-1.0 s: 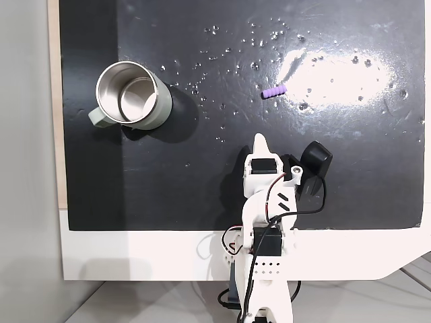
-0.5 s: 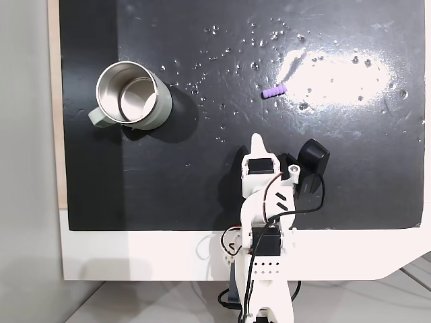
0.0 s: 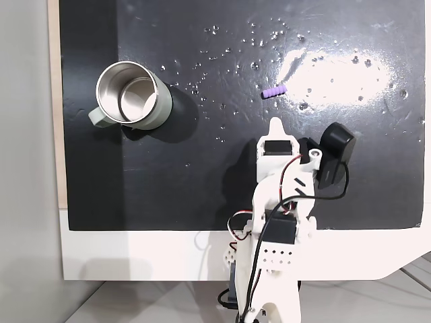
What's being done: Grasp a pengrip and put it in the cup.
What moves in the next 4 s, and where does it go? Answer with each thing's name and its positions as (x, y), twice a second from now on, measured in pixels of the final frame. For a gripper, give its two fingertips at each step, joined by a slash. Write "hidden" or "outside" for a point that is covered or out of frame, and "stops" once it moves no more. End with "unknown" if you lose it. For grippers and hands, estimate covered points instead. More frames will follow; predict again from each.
gripper: (278, 125)/(278, 124) (293, 93)/(294, 81) (289, 99)/(290, 84) (279, 99)/(279, 85) (279, 99)/(279, 98) (264, 87)/(264, 86) (186, 100)/(186, 99) (145, 93)/(144, 92) (136, 94)/(134, 92)

